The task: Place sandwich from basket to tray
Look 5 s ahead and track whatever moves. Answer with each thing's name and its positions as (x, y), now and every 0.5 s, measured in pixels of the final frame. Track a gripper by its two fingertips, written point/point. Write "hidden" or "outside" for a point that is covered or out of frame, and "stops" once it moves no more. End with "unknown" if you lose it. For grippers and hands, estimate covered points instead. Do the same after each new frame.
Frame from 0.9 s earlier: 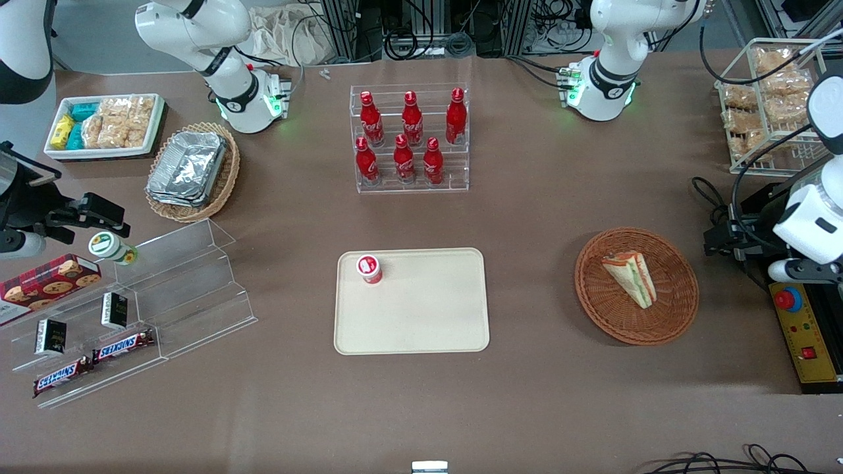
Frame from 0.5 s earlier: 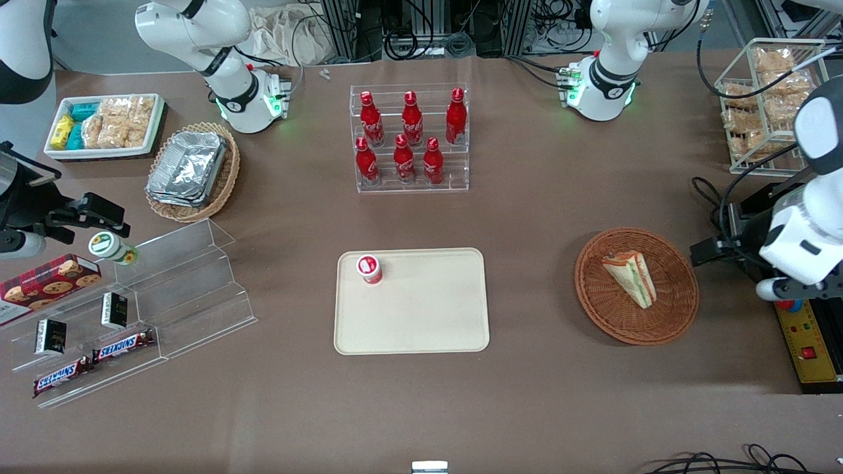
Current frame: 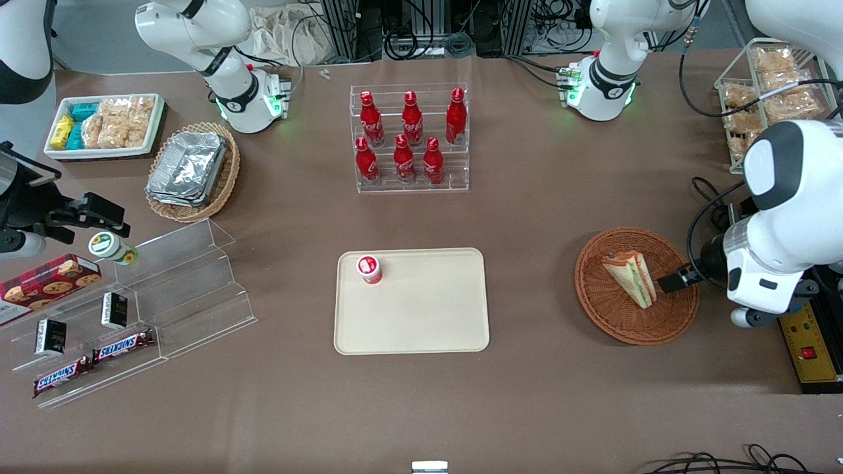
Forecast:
wrapped triangular sandwich: (632, 276) (632, 276) (632, 276) (632, 276) (632, 276) (636, 277) (662, 263) (638, 250) (535, 269) hidden hidden
gripper: (662, 288)/(699, 267) (635, 286)/(663, 263) (627, 279)/(654, 257) (625, 279)/(650, 258) (620, 282)/(642, 264) (628, 281)/(637, 274) (659, 262)/(665, 257) (639, 247)/(648, 243) (526, 261)/(535, 260) (475, 277)/(482, 278) (467, 273)/(474, 274)

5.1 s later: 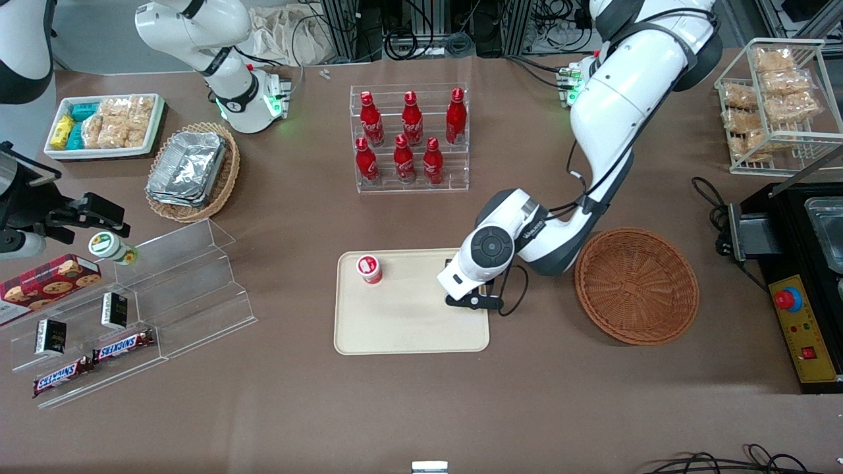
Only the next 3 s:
gripper: (466, 273)/(473, 273) (460, 273)/(474, 273) (457, 278)/(492, 278) (499, 277)/(540, 272) (561, 281)/(603, 266) (627, 247)/(673, 237) (677, 221)/(726, 217)

